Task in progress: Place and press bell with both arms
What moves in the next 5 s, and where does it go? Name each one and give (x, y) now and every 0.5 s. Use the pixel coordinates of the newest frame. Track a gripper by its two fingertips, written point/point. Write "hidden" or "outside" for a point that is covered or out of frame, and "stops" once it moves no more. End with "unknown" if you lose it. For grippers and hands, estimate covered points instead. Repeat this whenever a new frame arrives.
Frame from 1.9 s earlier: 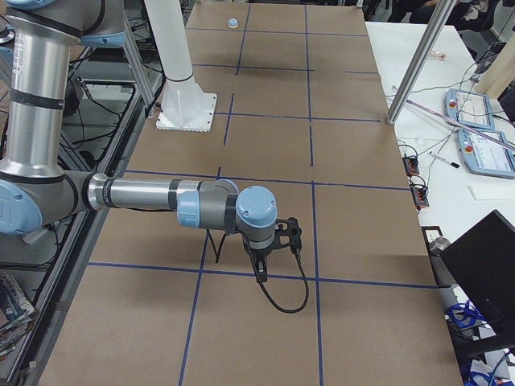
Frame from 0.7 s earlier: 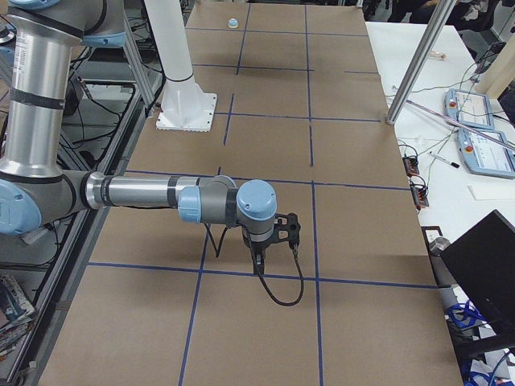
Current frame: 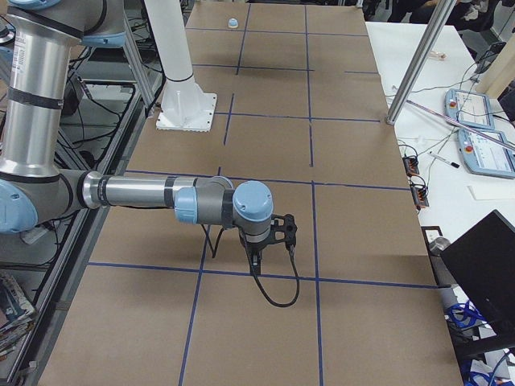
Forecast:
small blue and white bell: (233, 23) (233, 23) (233, 23) (233, 23) (233, 23) (233, 23) (233, 23) (234, 24) (242, 31) (250, 39) (261, 58)
robot's left gripper: outside/(273, 2) (271, 4)/(269, 9) (260, 9)/(257, 15) (252, 14)/(249, 20) (241, 18)/(236, 24) (236, 20)/(230, 25) (236, 23)/(230, 28) (236, 25)/(230, 30) (236, 28)/(232, 32) (246, 37)/(242, 39) (264, 56)/(262, 58)
robot's right gripper: (254, 241)/(254, 269) (254, 239)/(255, 268) (254, 239)/(256, 267) (254, 237)/(256, 265) (255, 236)/(257, 263) (255, 233)/(258, 261) (256, 232)/(258, 260) stops

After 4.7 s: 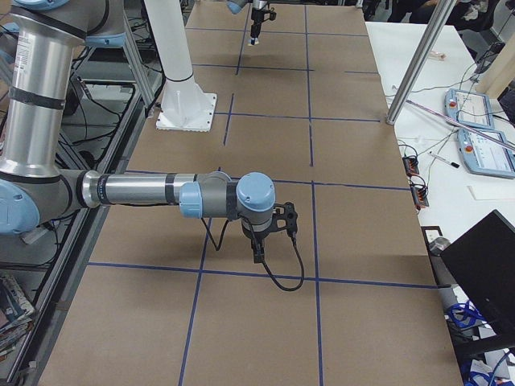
small blue and white bell: (253, 41) (265, 66) (276, 90) (281, 101) (285, 110) (287, 114) (289, 116) hidden hidden hidden (289, 117)
robot's left gripper: (252, 43)/(249, 45) (268, 64)/(267, 67) (277, 90)/(277, 96) (285, 107)/(285, 113) (286, 110)/(286, 117) (287, 110)/(287, 119) (294, 106)/(295, 115) (298, 78)/(300, 85) (293, 50)/(293, 57) (290, 32)/(288, 39) (290, 30)/(287, 37)
robot's right gripper: (256, 229)/(259, 257) (256, 229)/(259, 257) (255, 229)/(258, 256) (255, 228)/(258, 255) (255, 227)/(259, 254) (255, 227)/(259, 253) (258, 224)/(261, 251) (282, 197)/(285, 222) (299, 150)/(301, 171) (293, 113)/(290, 129) (294, 110)/(292, 116)

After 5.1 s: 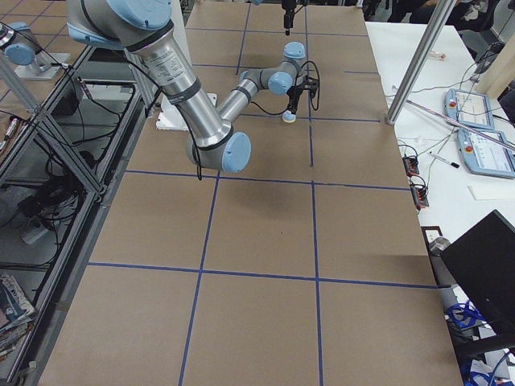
robot's left gripper: (290, 30)/(287, 37) (290, 30)/(287, 37) (290, 30)/(287, 37) (290, 30)/(287, 37) (290, 30)/(287, 37) (287, 29)/(284, 36) (282, 24)/(278, 31) (282, 4)/(277, 10) outside/(270, 3) outside/(267, 1) outside/(267, 0)
robot's right gripper: (295, 112)/(293, 116) (290, 114)/(290, 114) (287, 114)/(287, 114) (288, 113)/(288, 113) (291, 103)/(291, 103) (302, 118)/(302, 118) (308, 163)/(308, 163) (297, 219)/(297, 220) (274, 239)/(277, 256) (271, 233)/(275, 261) (271, 231)/(275, 259)

